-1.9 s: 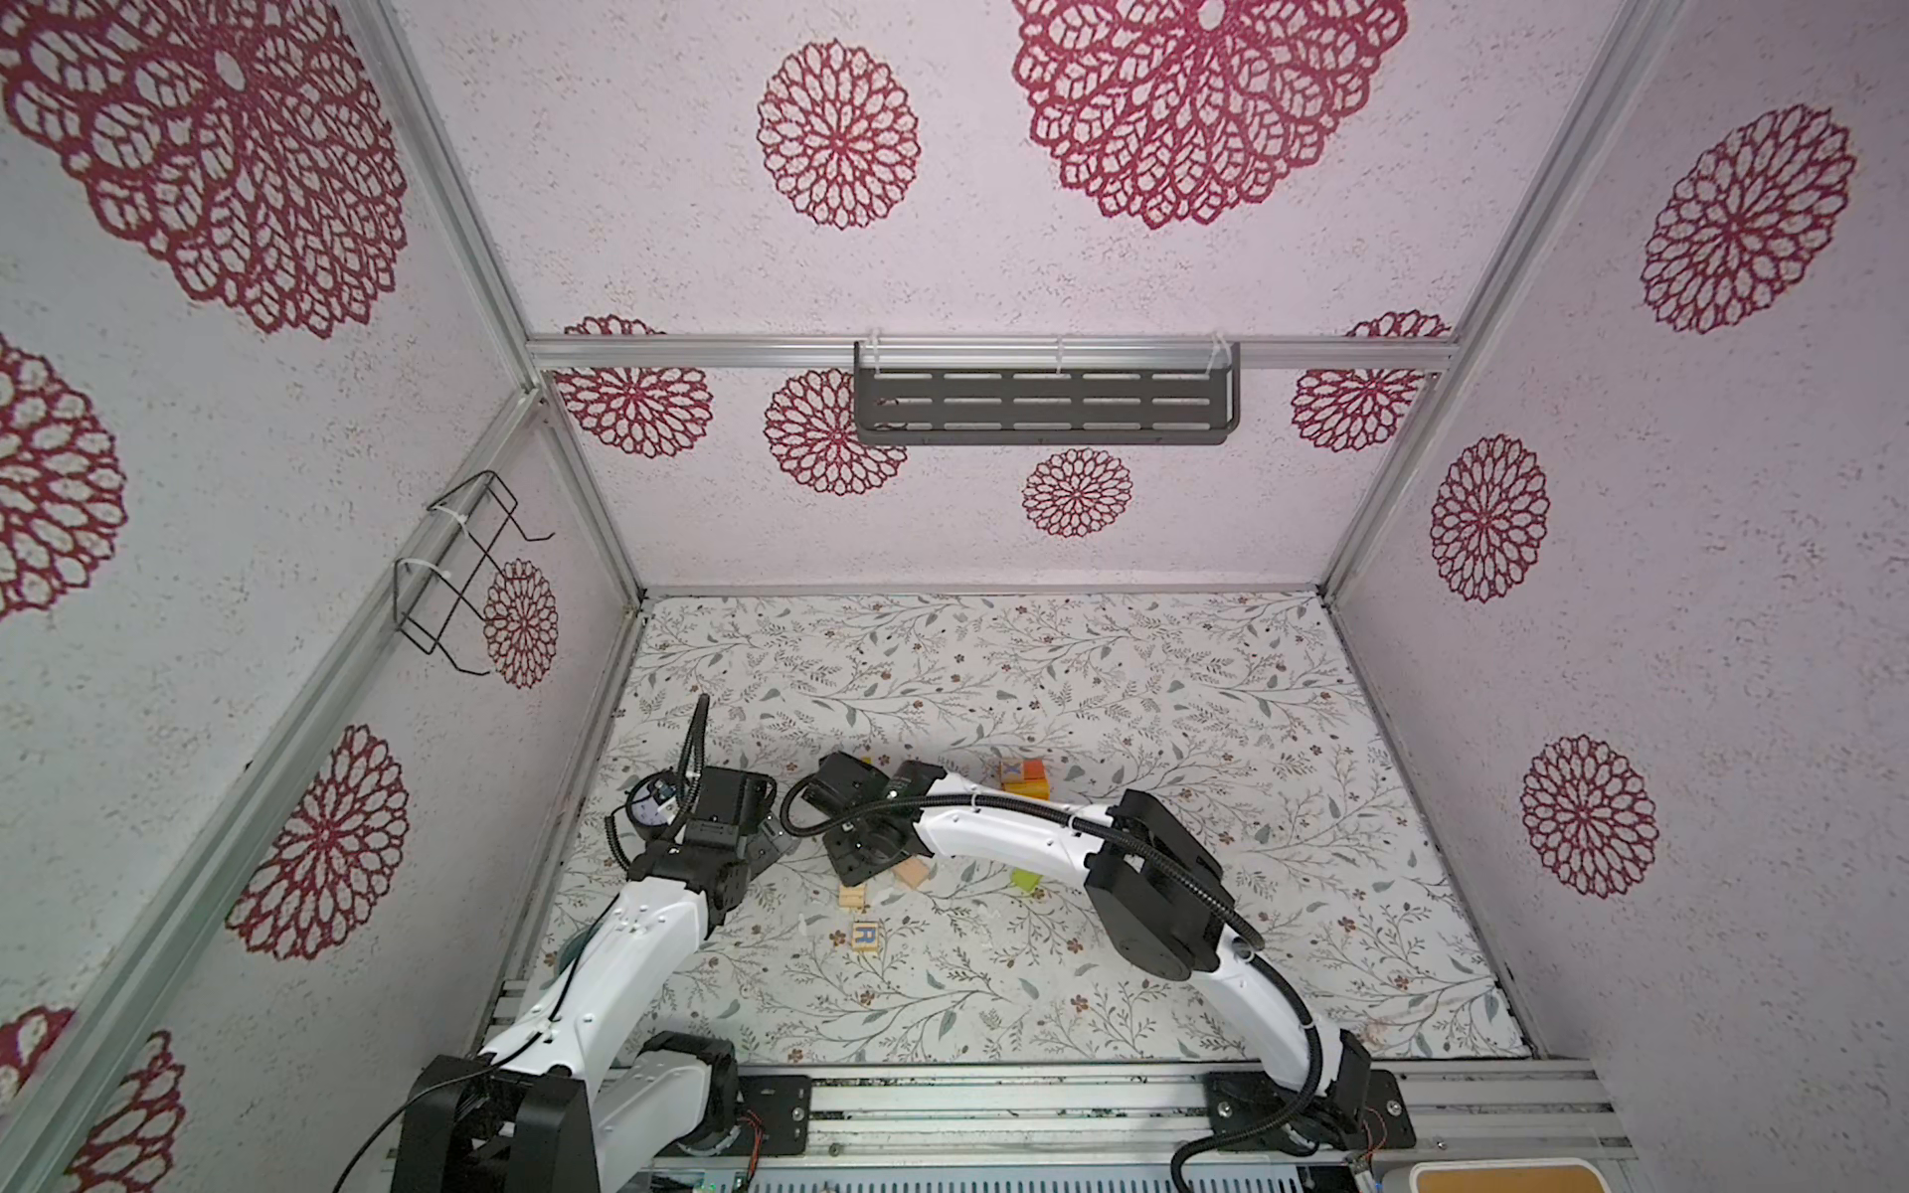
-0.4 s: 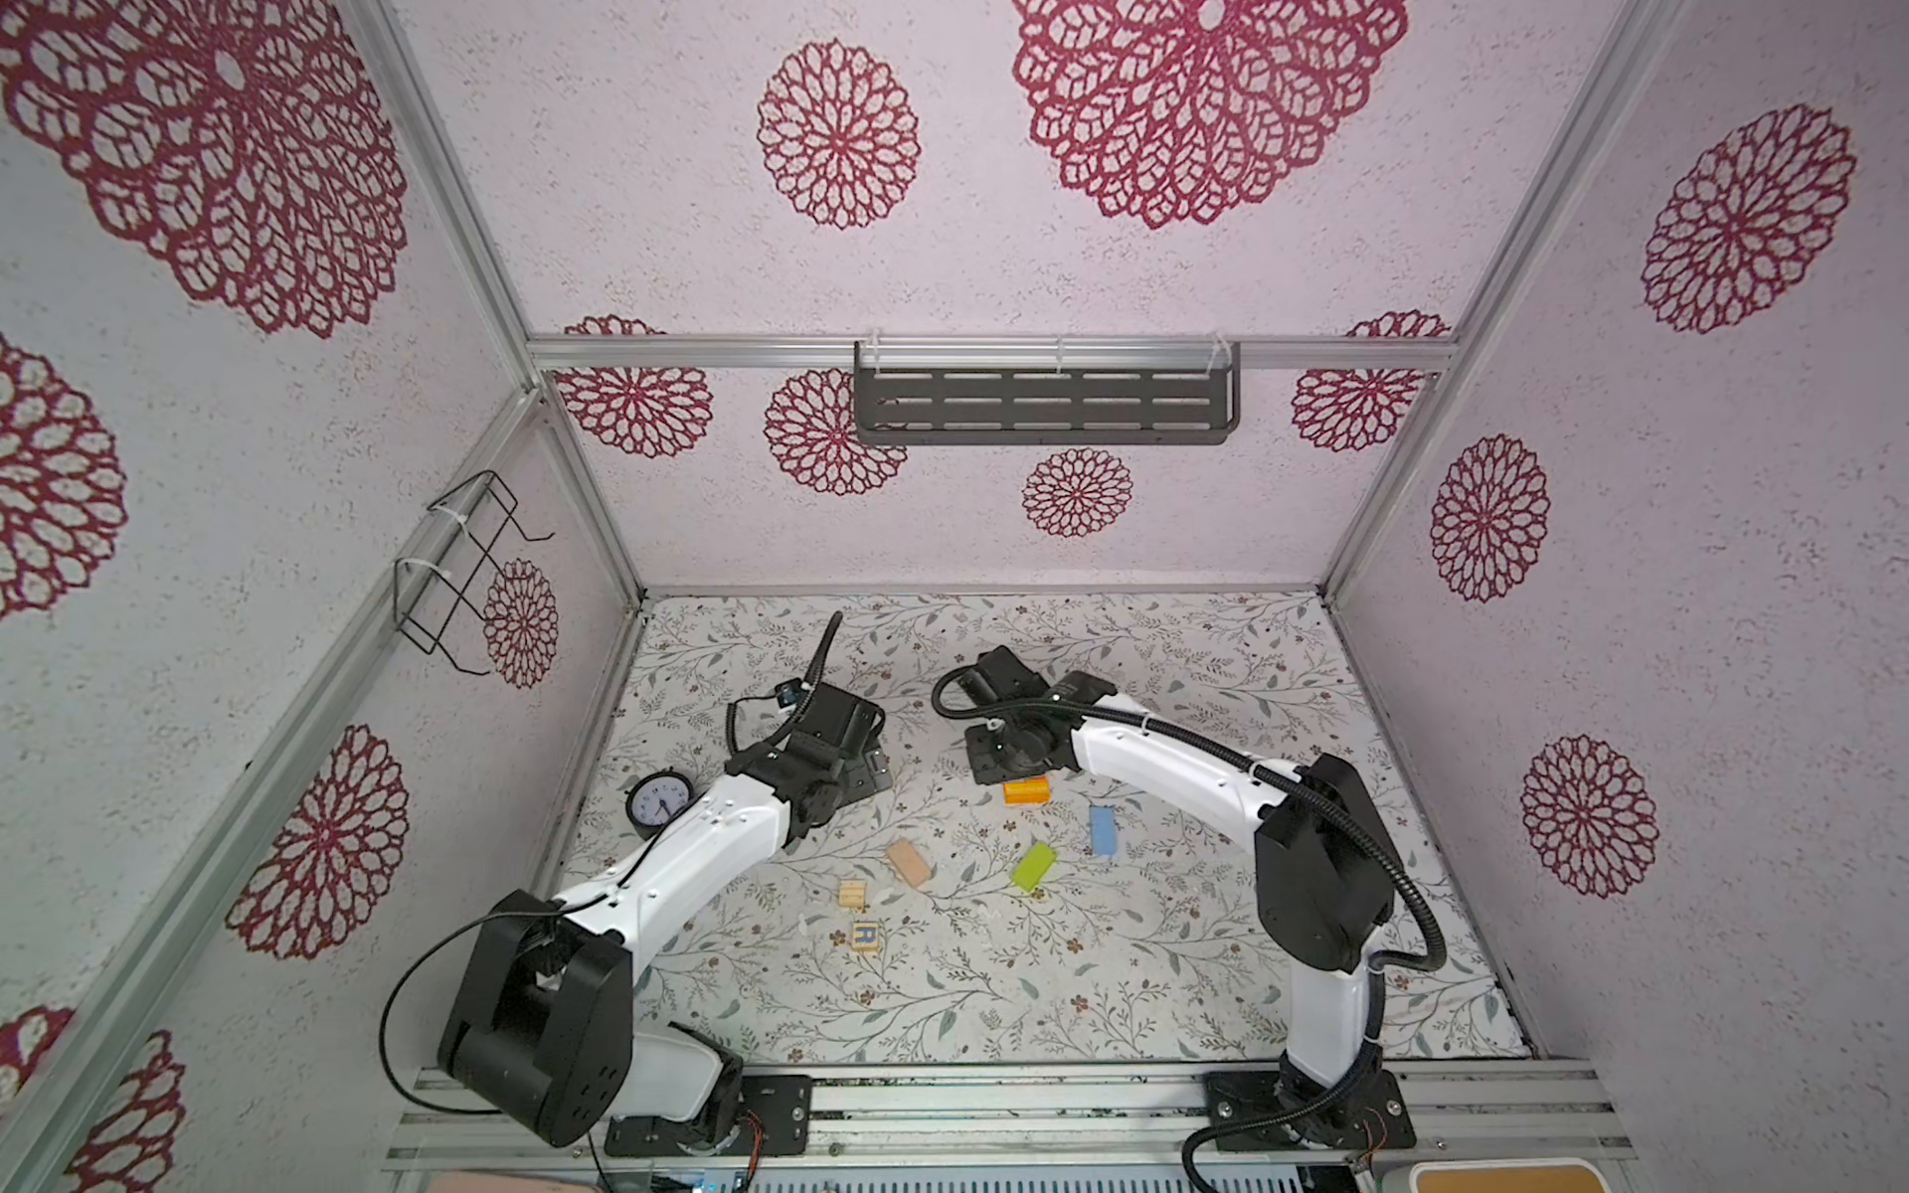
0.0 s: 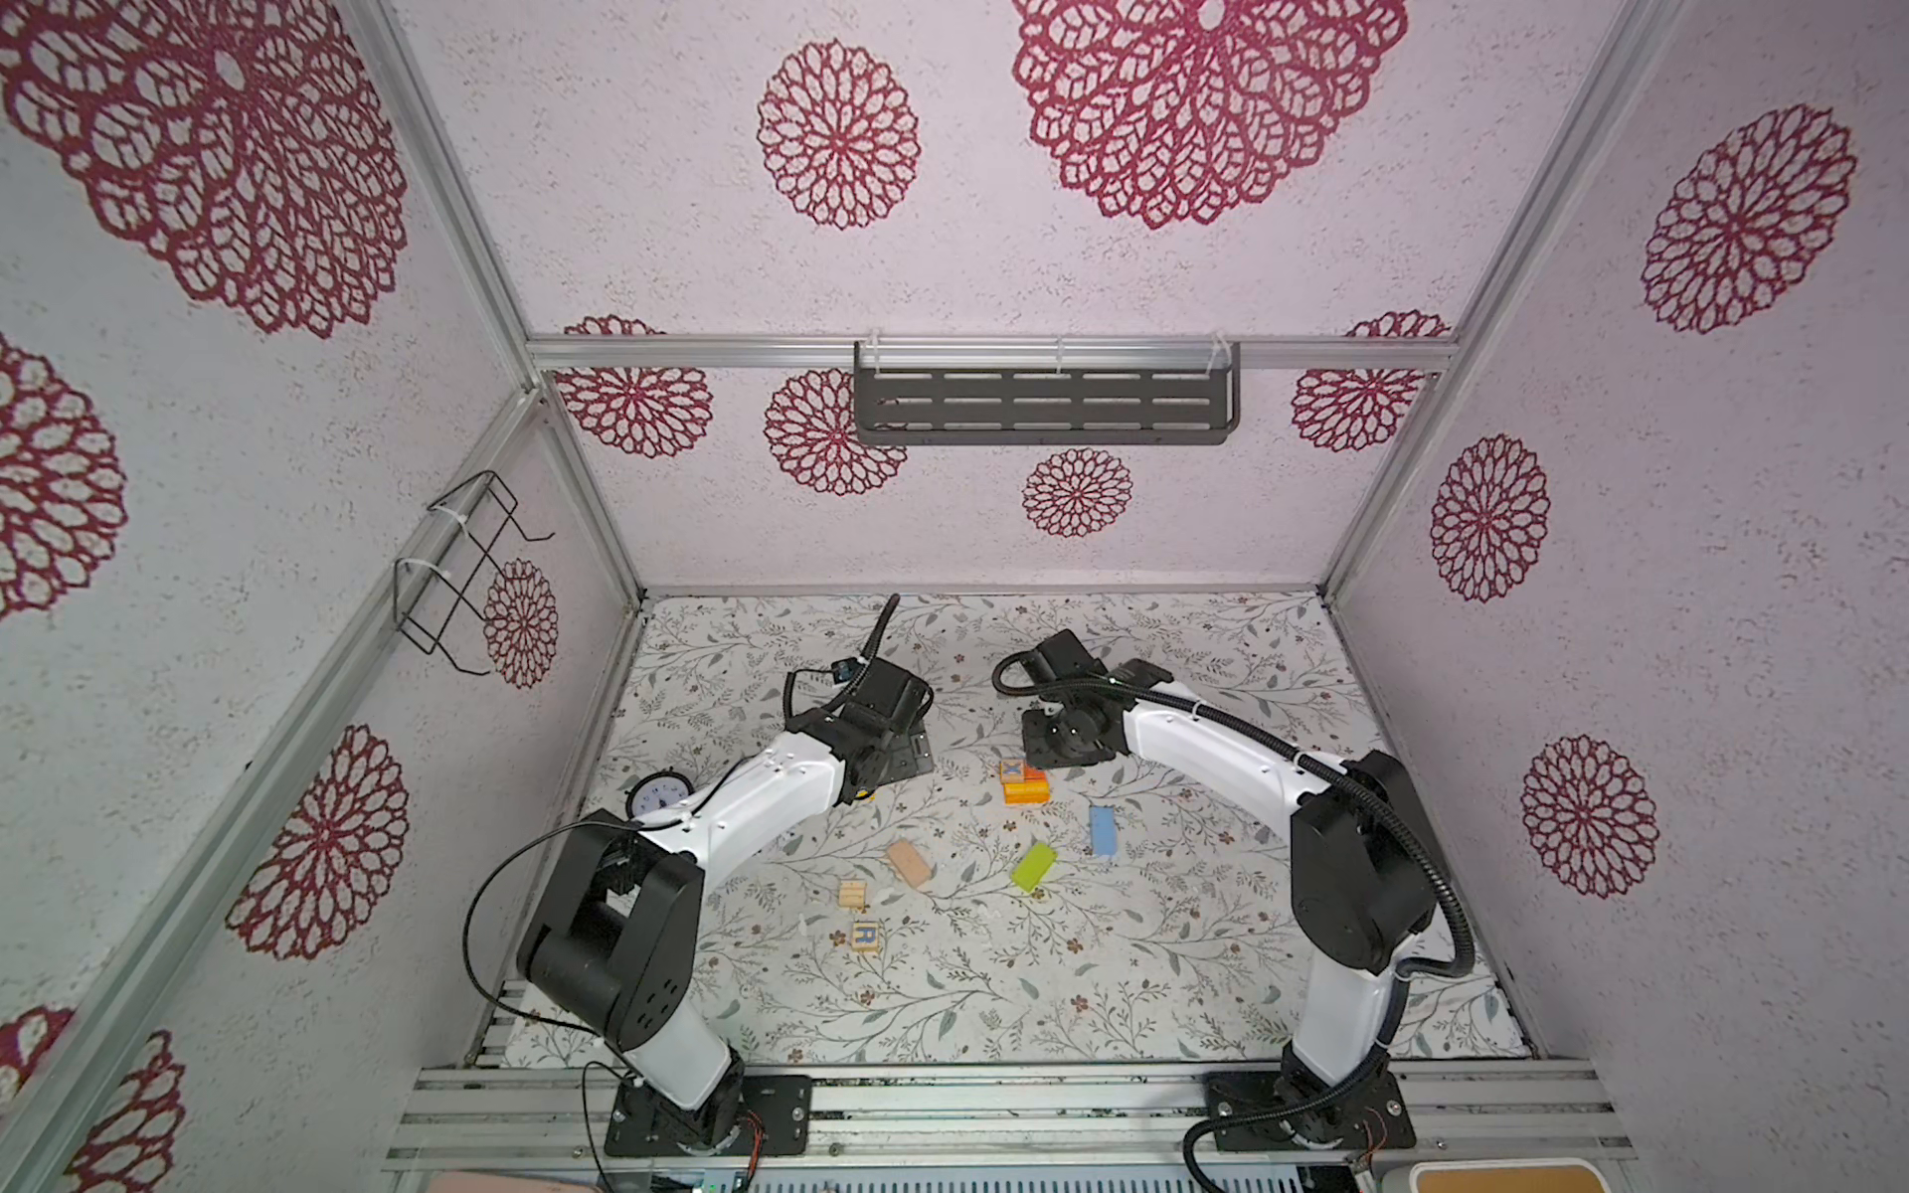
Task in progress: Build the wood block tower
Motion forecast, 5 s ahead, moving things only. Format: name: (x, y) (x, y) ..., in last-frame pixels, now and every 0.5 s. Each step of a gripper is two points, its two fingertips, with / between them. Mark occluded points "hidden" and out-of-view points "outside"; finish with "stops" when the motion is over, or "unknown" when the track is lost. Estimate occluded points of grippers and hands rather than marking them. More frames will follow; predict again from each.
robot's left gripper: (839, 768)/(910, 748) (846, 777)/(916, 758) (846, 780)/(916, 761) (846, 780)/(916, 761) (846, 780)/(915, 761) (841, 779)/(911, 760) (824, 809)/(883, 790) (826, 886)/(875, 874) (821, 908)/(870, 894) stops

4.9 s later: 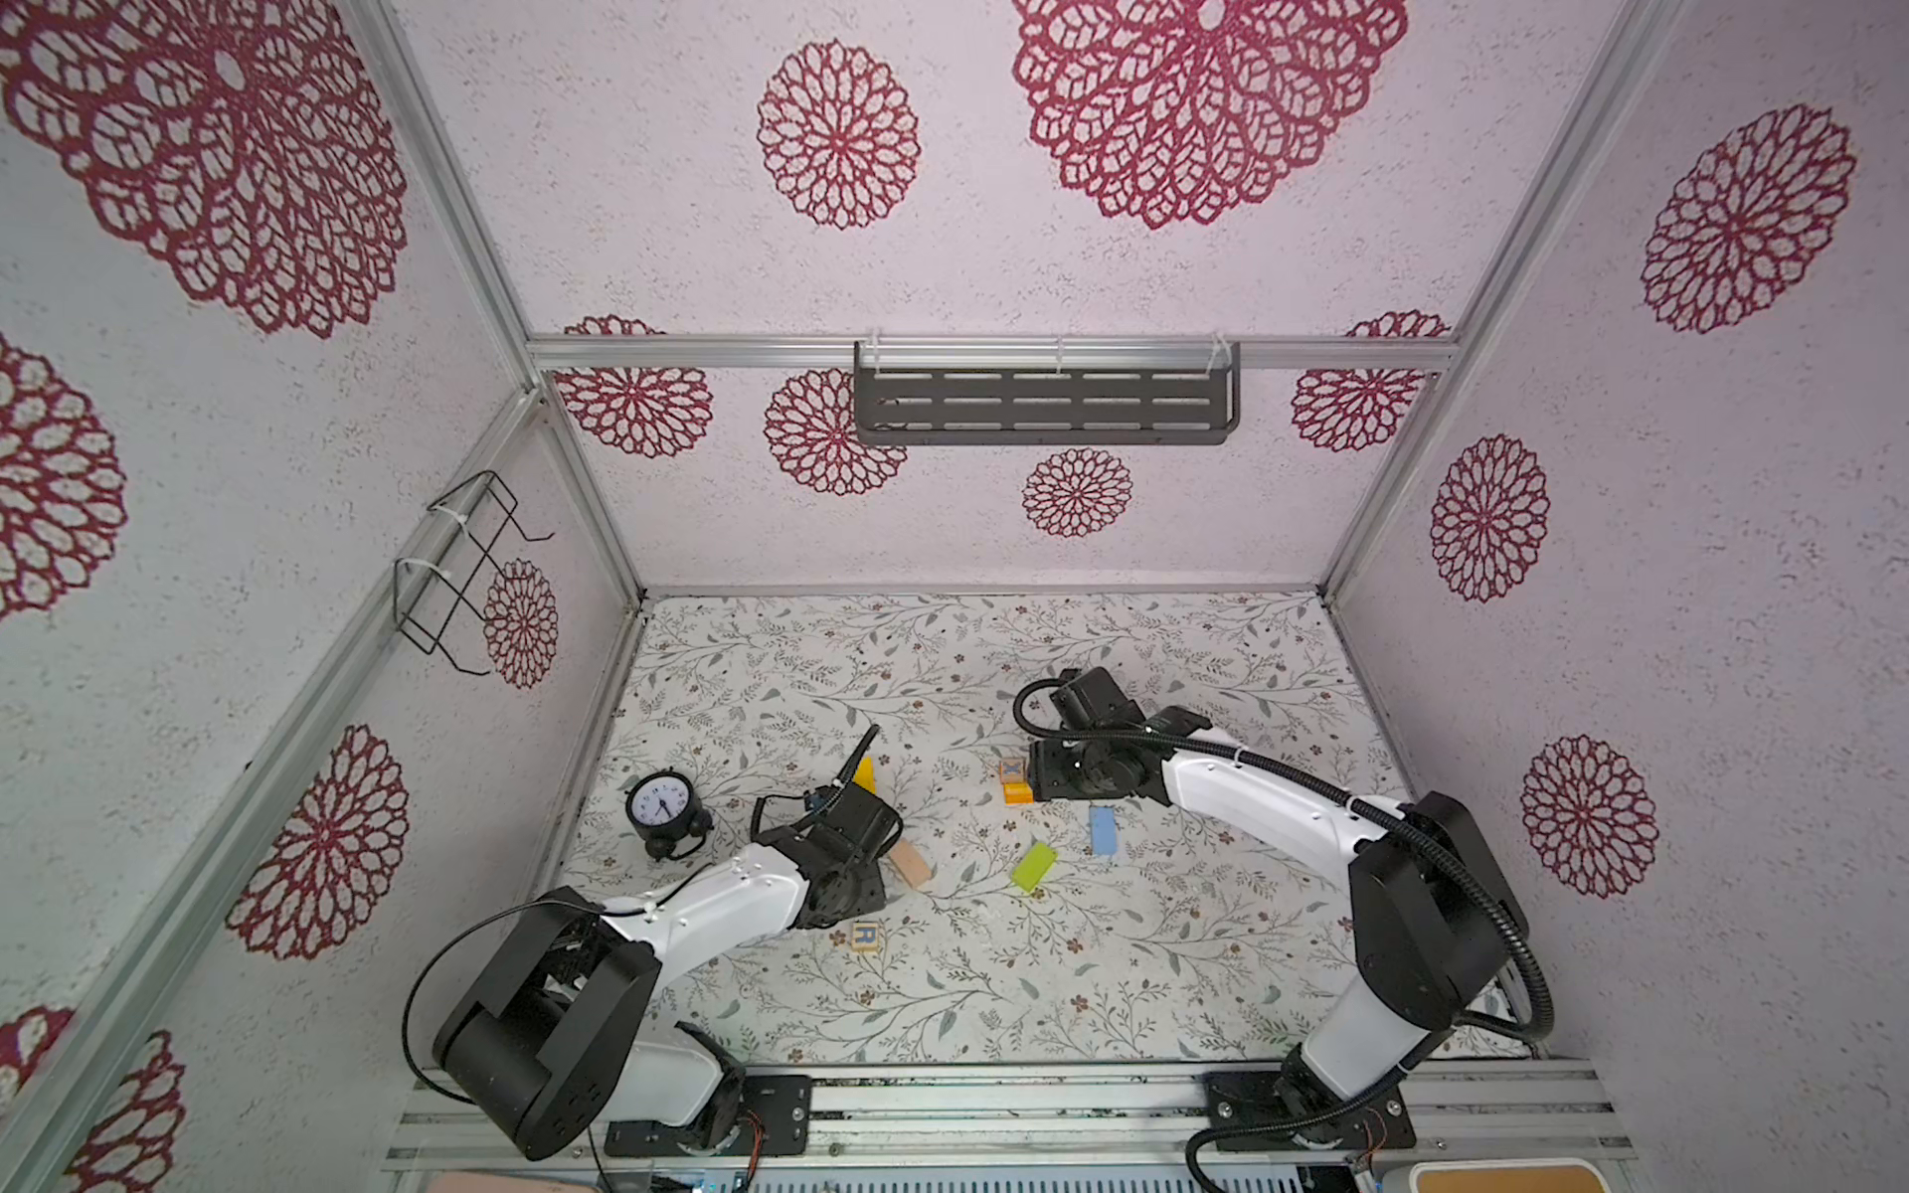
robot's left gripper: (830, 901)/(868, 889) (837, 896)/(862, 890) (857, 838)/(881, 831) (925, 787)/(950, 784) (981, 779)/(1005, 777) (999, 779)/(1022, 778) stops
robot's right gripper: (1027, 775)/(1072, 774) (1026, 775)/(1074, 774) (1042, 760)/(1091, 762) (1085, 751)/(1132, 759) stops

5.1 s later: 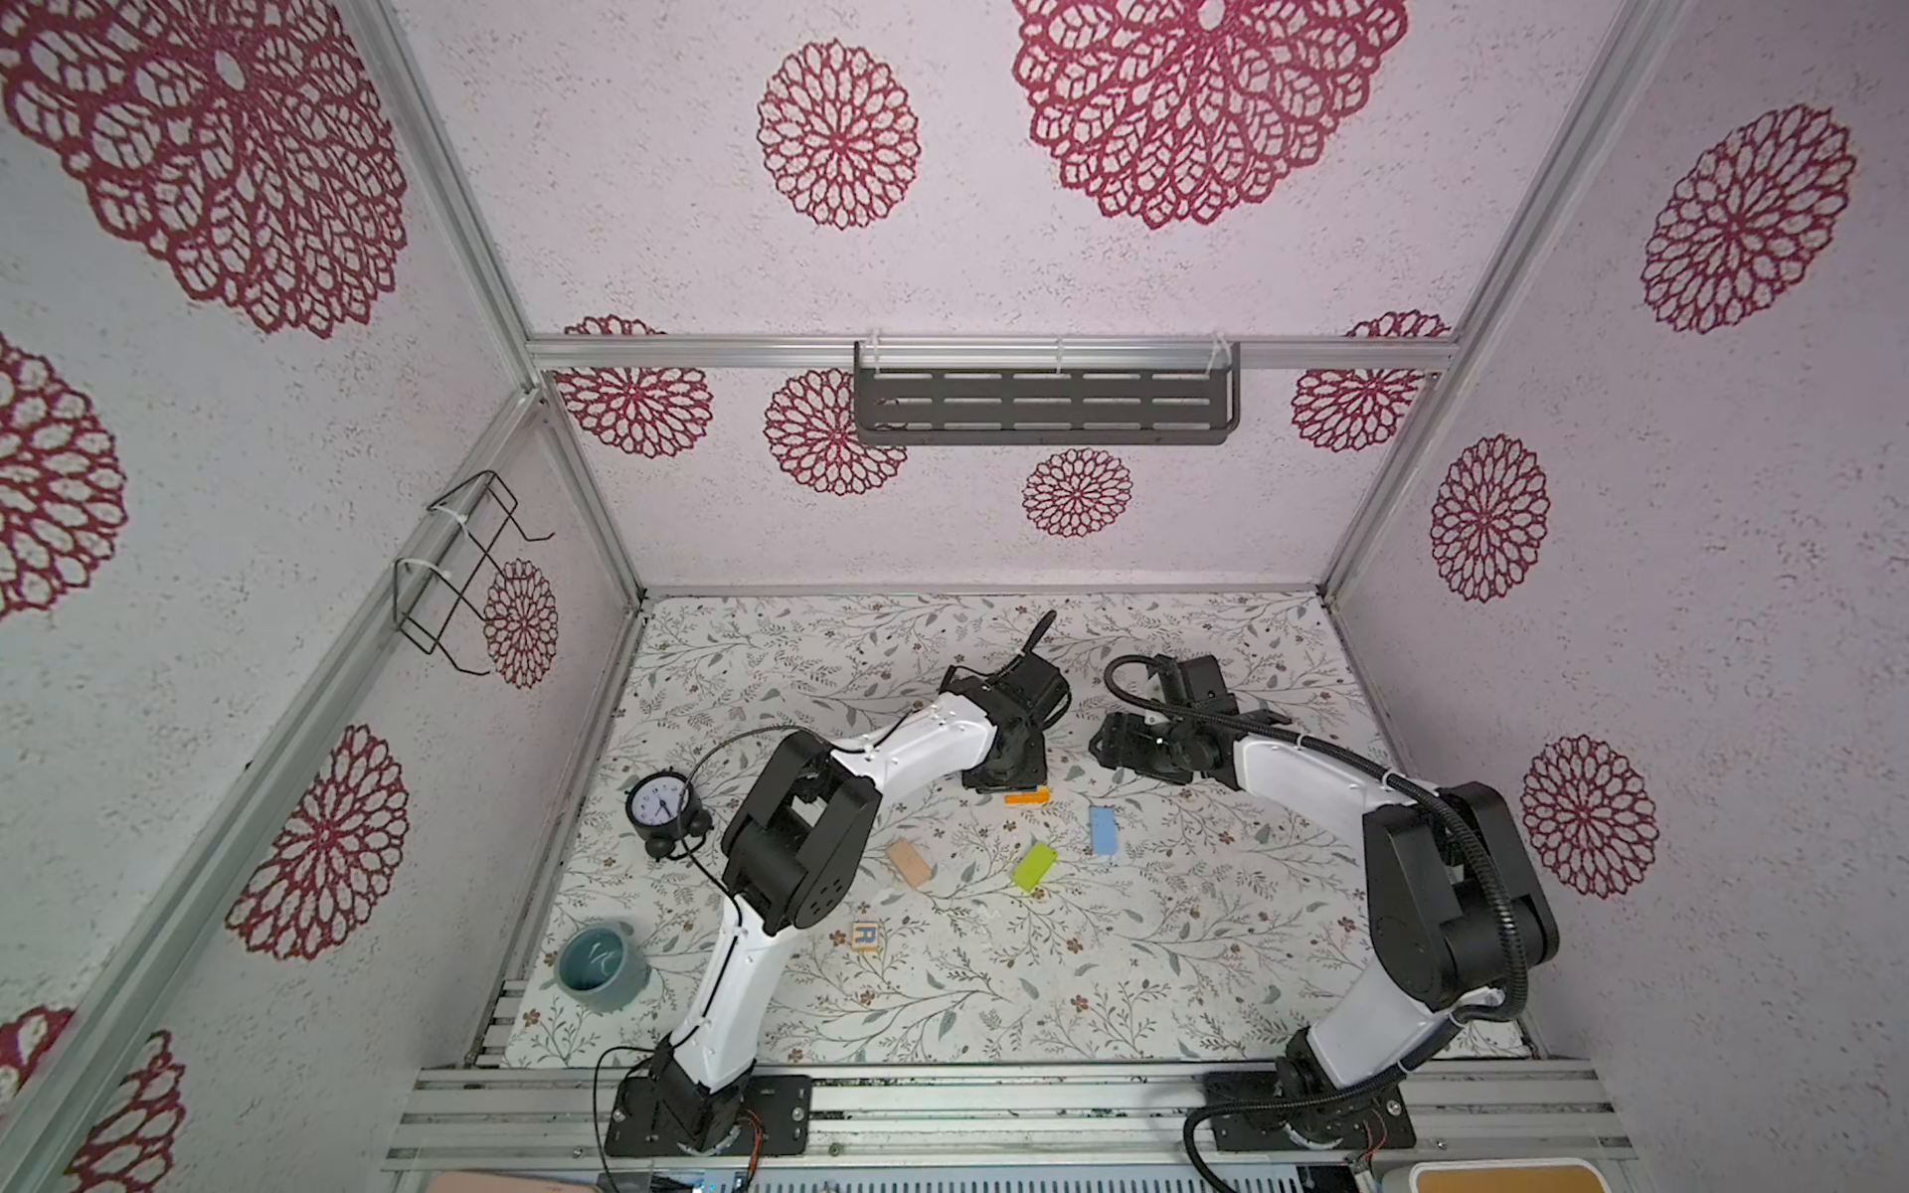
robot's left gripper: (999, 780)/(1022, 778) (997, 781)/(1022, 779) (998, 776)/(1027, 774) (989, 770)/(1019, 767) (977, 787)/(983, 787) (982, 791)/(984, 791) (994, 783)/(996, 782) (997, 781)/(999, 781) (987, 773)/(993, 772) (863, 761)/(924, 745) (742, 821)/(811, 783)
robot's right gripper: (1092, 743)/(1134, 755) (1092, 743)/(1134, 754) (1091, 742)/(1134, 753) (1091, 743)/(1134, 754) (1092, 744)/(1134, 755) (1091, 744)/(1133, 755) (1090, 744)/(1132, 756) (1090, 745)/(1132, 756) (1089, 747)/(1132, 758) (1037, 754)/(1082, 752) (919, 786)/(959, 763)

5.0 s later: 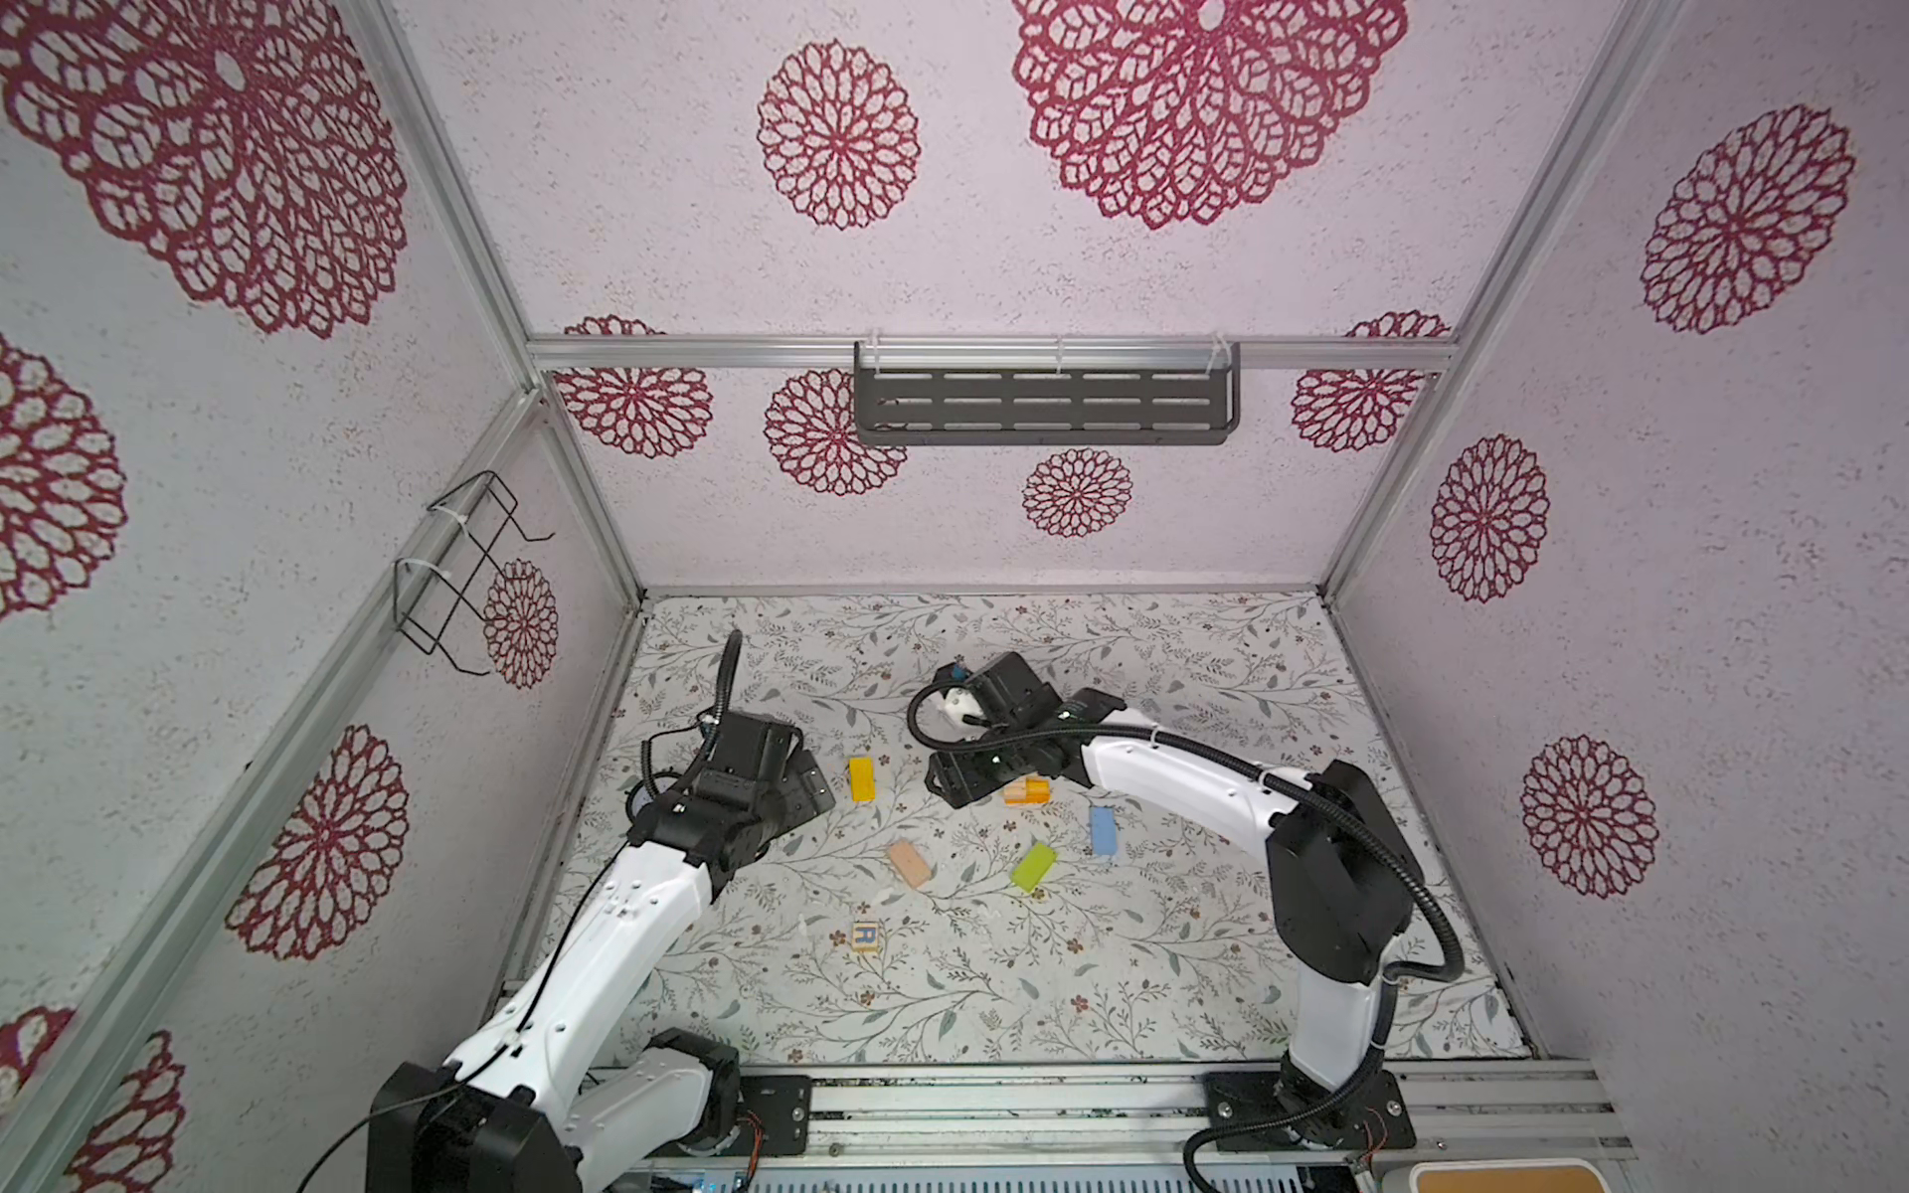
robot's left gripper: (747, 817)/(816, 781) (699, 882)/(762, 828) (692, 904)/(748, 844) (690, 904)/(744, 843) (692, 901)/(746, 840) (693, 902)/(747, 841) (694, 902)/(747, 841) (707, 869)/(762, 813) (798, 798)/(863, 761) (877, 770)/(944, 747) (882, 771)/(950, 750)
robot's right gripper: (926, 782)/(966, 760) (851, 847)/(883, 811) (850, 913)/(874, 869) (849, 961)/(868, 913) (853, 952)/(868, 915) (850, 955)/(864, 920) (851, 957)/(858, 935) (870, 896)/(883, 877) (991, 781)/(1011, 774) (1054, 786)/(1074, 784) (1039, 790)/(1058, 789)

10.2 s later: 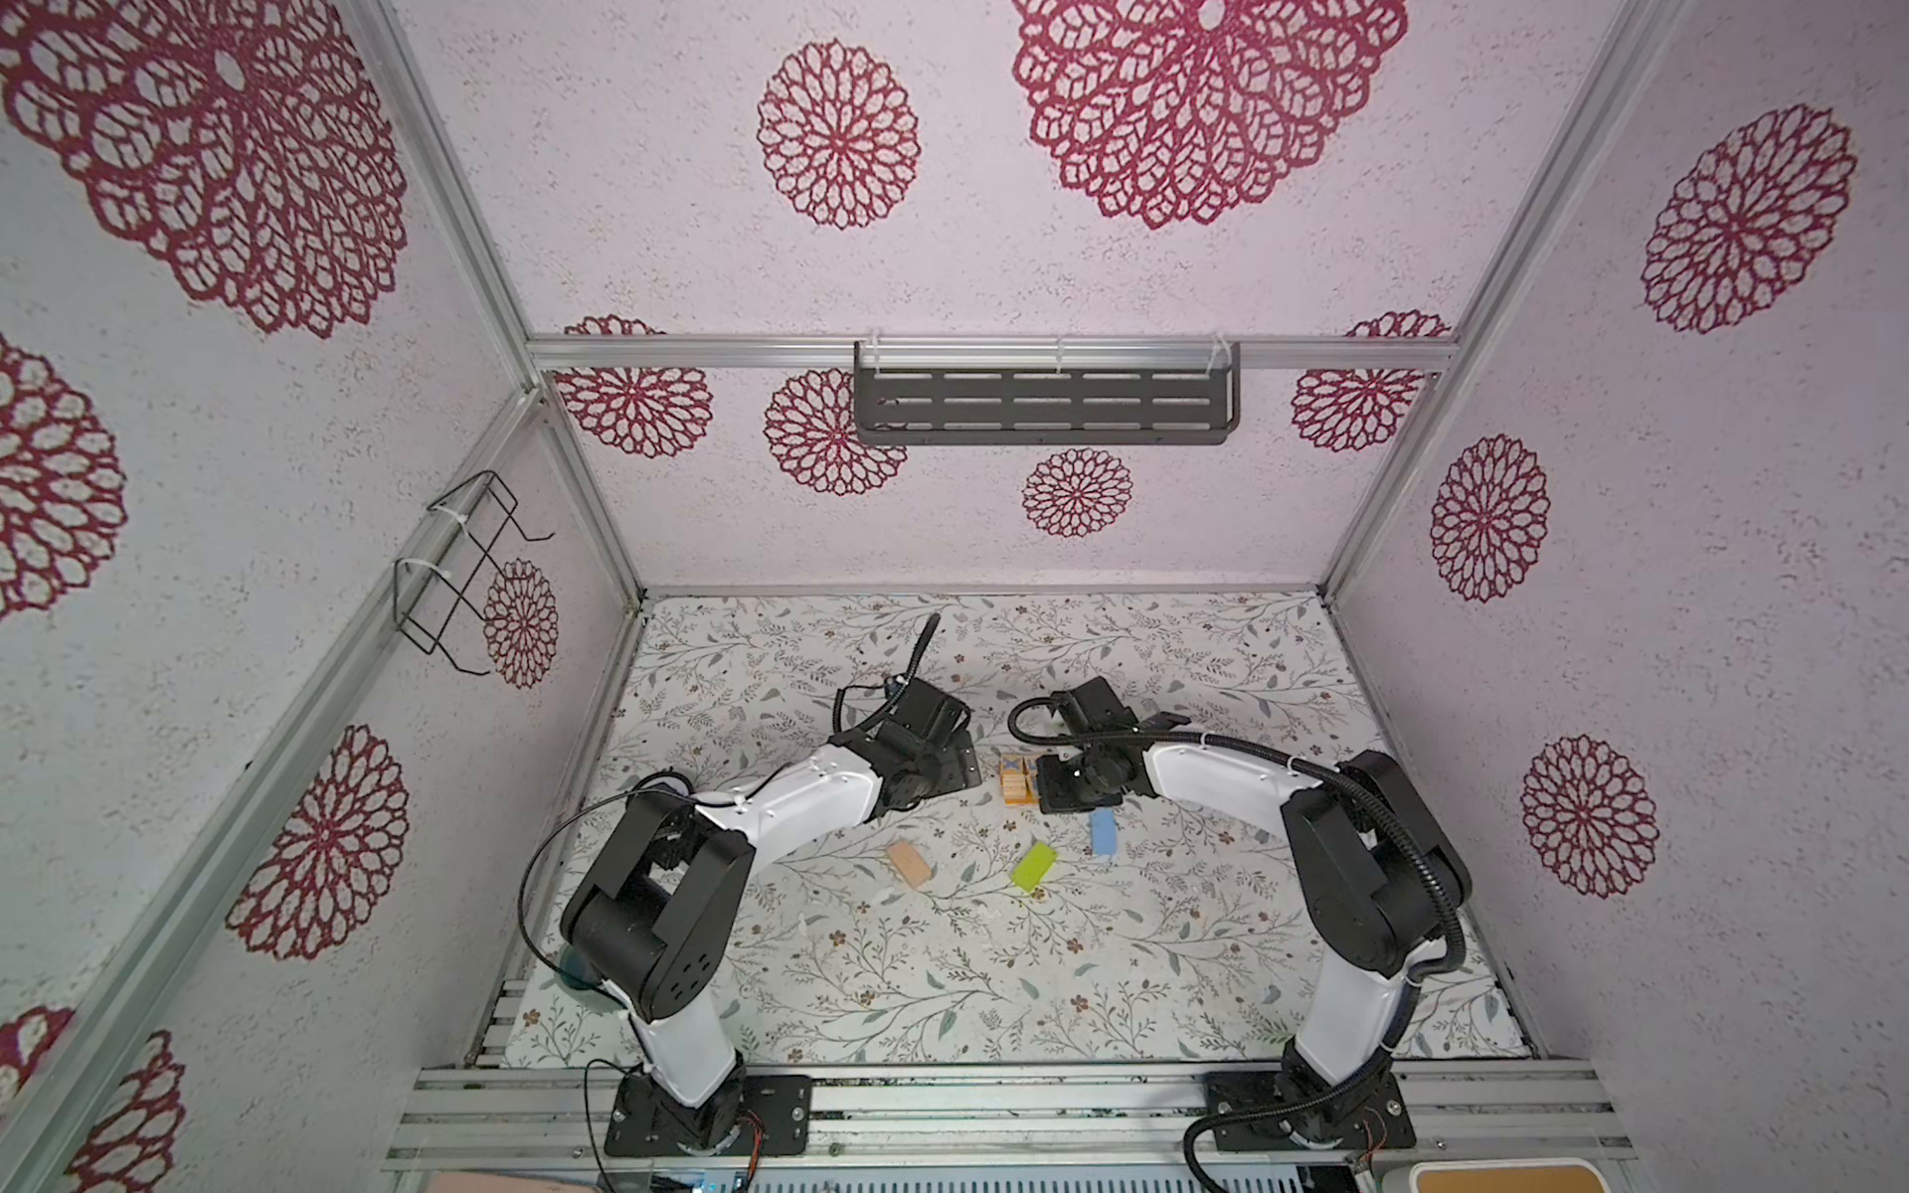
robot's left gripper: (906, 778)/(968, 762) (905, 779)/(967, 763) (917, 772)/(961, 761) (960, 760)/(962, 759) (974, 771)/(976, 770) (988, 766)/(990, 766) (997, 765)/(999, 765) (999, 765)/(1000, 765) (988, 771)/(990, 771) stops
robot's right gripper: (1043, 794)/(1044, 794) (1039, 793)/(1040, 793) (1053, 776)/(1054, 776) (1066, 750)/(1067, 750) (1058, 755)/(1058, 755) (1052, 753)/(1053, 753) (1047, 755)/(1048, 755) (1049, 755)/(1050, 755) (1059, 754)/(1061, 755) (1059, 779)/(1061, 780) (1051, 779)/(1053, 779)

